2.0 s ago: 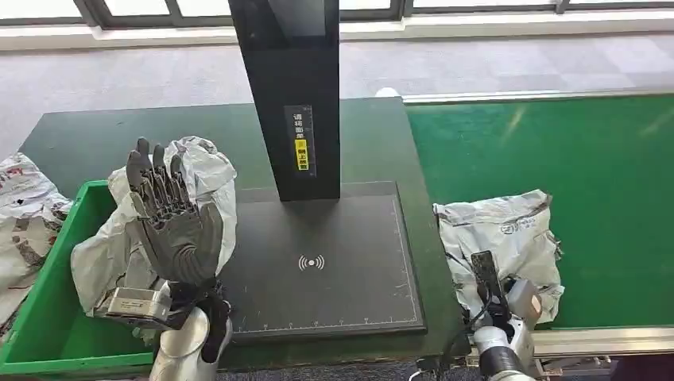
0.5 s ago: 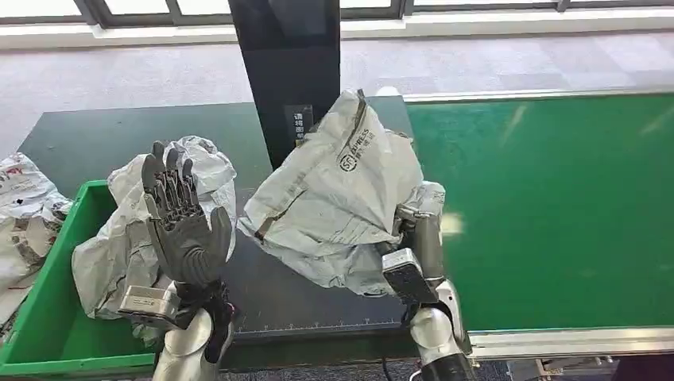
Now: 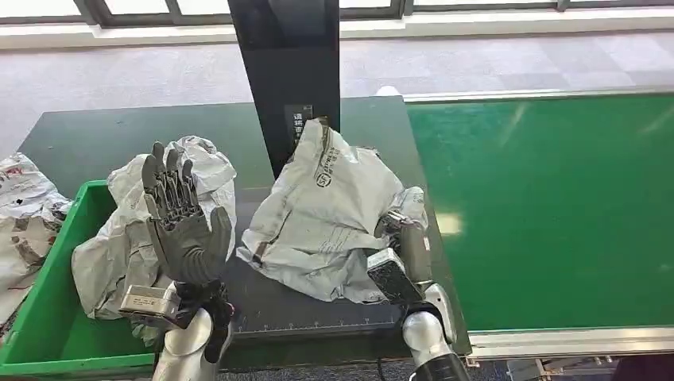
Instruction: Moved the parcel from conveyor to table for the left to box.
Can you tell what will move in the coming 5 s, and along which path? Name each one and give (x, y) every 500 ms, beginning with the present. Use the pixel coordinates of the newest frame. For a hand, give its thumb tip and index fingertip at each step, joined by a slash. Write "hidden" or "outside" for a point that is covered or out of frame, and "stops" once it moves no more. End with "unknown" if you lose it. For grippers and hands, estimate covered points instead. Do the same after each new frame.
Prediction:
gray plastic mailer parcel: (333, 218) (330, 226) (312, 242) (320, 240) (340, 254) (360, 268) (349, 231) (259, 207) (119, 188) (93, 189) (96, 195)
left robot hand: (219, 209)/(189, 161) (218, 209)/(186, 162) (251, 214)/(210, 164) (313, 232)/(304, 183) (324, 250)/(324, 204) (335, 268)/(343, 224) (308, 240)/(299, 207) (176, 223)/(149, 207) (50, 234)/(27, 223) (42, 234)/(14, 218) (58, 232)/(22, 211)
right robot hand: (375, 240)/(383, 218) (374, 242)/(383, 220) (364, 244)/(376, 200) (365, 243)/(374, 187) (396, 232)/(409, 183) (427, 221)/(444, 179) (526, 234)/(567, 188) (532, 232)/(572, 187) (528, 230)/(564, 188) (516, 229)/(551, 187) (503, 229)/(539, 185)

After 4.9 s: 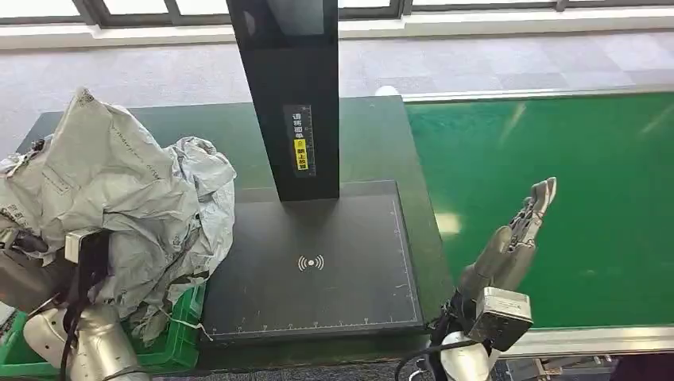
gray plastic mailer parcel: (97, 195) (93, 195) (90, 193) (104, 186) (117, 186) (112, 194) (106, 202) (100, 211) (113, 212) stops
left robot hand: (58, 232)/(23, 211) (56, 232)/(18, 213) (51, 232)/(12, 215) (60, 222)/(13, 202) (72, 210)/(15, 194) (58, 211)/(11, 200) (37, 218)/(6, 204) (15, 225)/(0, 208) (43, 224)/(1, 210) (61, 220)/(4, 208) (35, 221)/(0, 217)
right robot hand: (504, 229)/(540, 185) (495, 229)/(531, 184) (487, 231)/(522, 187) (489, 234)/(523, 192) (487, 235)/(520, 192) (480, 235)/(511, 192) (472, 236)/(502, 193) (464, 237)/(493, 195) (459, 238)/(486, 197) (454, 238)/(480, 198) (448, 238)/(474, 199)

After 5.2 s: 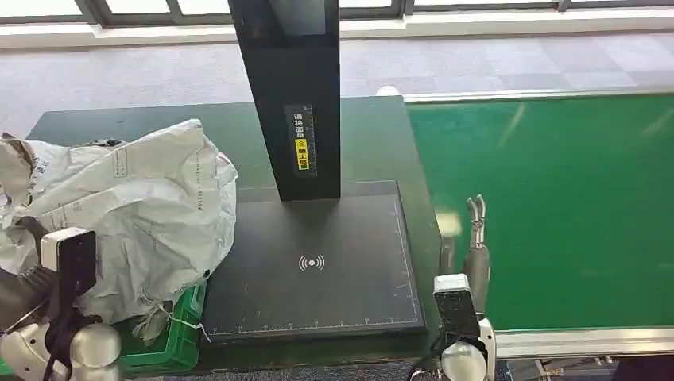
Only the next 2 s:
gray plastic mailer parcel: (114, 215) (112, 221) (110, 228) (137, 230) (147, 232)
left robot hand: (25, 221)/(0, 221) (29, 229)/(0, 225) (33, 236)/(0, 229) (97, 248)/(54, 222) (119, 254)/(87, 221)

